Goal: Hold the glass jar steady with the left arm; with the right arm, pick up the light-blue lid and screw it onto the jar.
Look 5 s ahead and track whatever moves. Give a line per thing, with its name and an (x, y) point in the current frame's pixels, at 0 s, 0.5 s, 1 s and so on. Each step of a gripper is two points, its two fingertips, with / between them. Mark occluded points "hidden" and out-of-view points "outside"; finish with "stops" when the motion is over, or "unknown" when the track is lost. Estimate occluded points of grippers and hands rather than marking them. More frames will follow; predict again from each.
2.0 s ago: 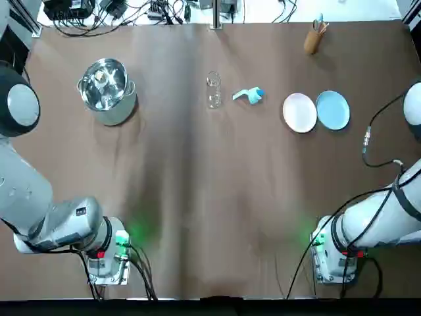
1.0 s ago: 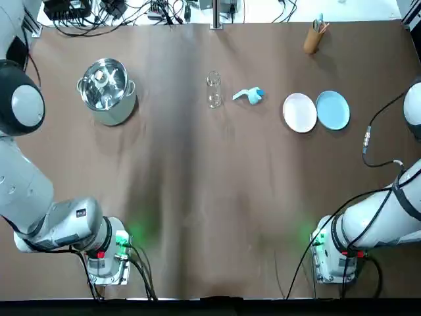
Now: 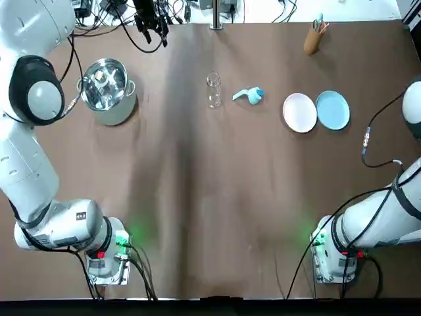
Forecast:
left gripper: (149, 43)/(165, 46) (160, 41)/(168, 44) (173, 51)/(176, 48) (183, 61)/(186, 50) (192, 78)/(198, 63) (195, 82)/(201, 65) (198, 84)/(203, 66) (200, 92)/(206, 75) (203, 98)/(208, 79) (206, 103)/(211, 82) (211, 105)/(214, 84)
right gripper: outside (328, 21)/(349, 24) (313, 35)/(331, 42) (300, 45)/(314, 58) (288, 50)/(300, 67) (277, 65)/(287, 79) (267, 71)/(278, 86) (260, 72)/(271, 87) (257, 80)/(268, 94) (254, 85)/(265, 99) (251, 87)/(261, 101)

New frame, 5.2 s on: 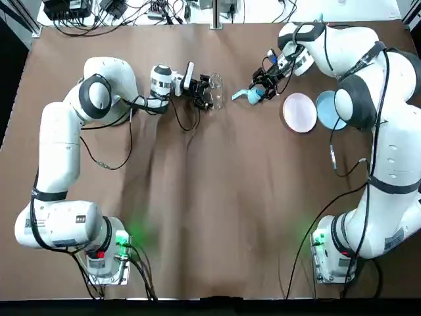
light-blue lid with strap: (249, 95) (249, 94) (251, 81) (261, 62) (270, 50) (269, 44) (259, 45) (246, 49) (234, 50) (222, 53) (216, 60)
right gripper: (250, 88)/(260, 101) (250, 88)/(258, 99) (253, 75)/(261, 87) (263, 56)/(272, 67) (270, 44)/(281, 54) (268, 39)/(281, 48) (256, 40)/(269, 49) (243, 44)/(256, 54) (231, 45)/(243, 56) (219, 49)/(231, 59) (213, 56)/(225, 65)

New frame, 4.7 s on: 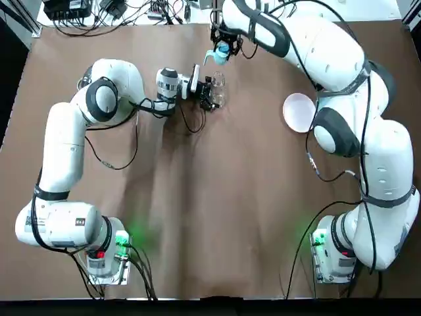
light-blue lid with strap: (218, 55) (215, 63) (215, 67) (216, 68) (216, 70) (216, 70) (217, 70) (218, 71) stops
right gripper: (214, 50)/(227, 60) (212, 59)/(224, 67) (212, 63)/(224, 71) (212, 65)/(225, 72) (212, 66)/(226, 73) (212, 66)/(226, 74) (213, 67)/(226, 73) (214, 68)/(227, 72) (216, 69)/(229, 70) (217, 70)/(230, 68) (217, 71)/(229, 66)

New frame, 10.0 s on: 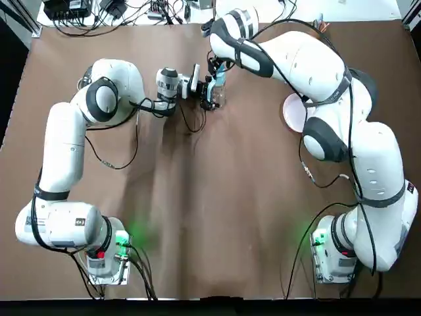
right gripper: (214, 78)/(227, 72) (214, 78)/(227, 73) (214, 79)/(226, 73) (214, 80)/(226, 74) (214, 80)/(226, 74) (213, 78)/(226, 76) (212, 75)/(226, 78) (212, 73)/(225, 80) (214, 71)/(224, 80) (216, 69)/(223, 80) (218, 66)/(222, 80)

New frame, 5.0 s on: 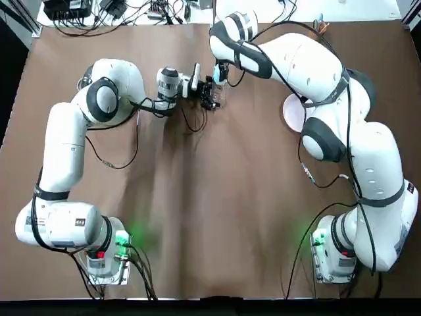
clear glass jar: (219, 90) (219, 90) (219, 90) (219, 89) (218, 89) (218, 87) (216, 83) stops
light-blue lid with strap: (219, 74) (219, 74) (219, 74) (219, 76) (218, 77) (217, 73) (214, 69) (213, 66) stops
left gripper: (220, 105)/(221, 89) (220, 105)/(221, 89) (220, 105)/(221, 89) (219, 104)/(221, 88) (218, 103)/(220, 86) (218, 101)/(219, 85) (215, 99)/(217, 82) (212, 97)/(213, 76) (202, 85)/(204, 65) (191, 68)/(192, 47) (190, 57)/(189, 42)
right gripper: (218, 66)/(222, 80) (226, 62)/(228, 76) (235, 57)/(234, 72) (260, 35)/(265, 51) (285, 13)/(296, 31) (326, 4)/(325, 18) outside outside outside outside outside

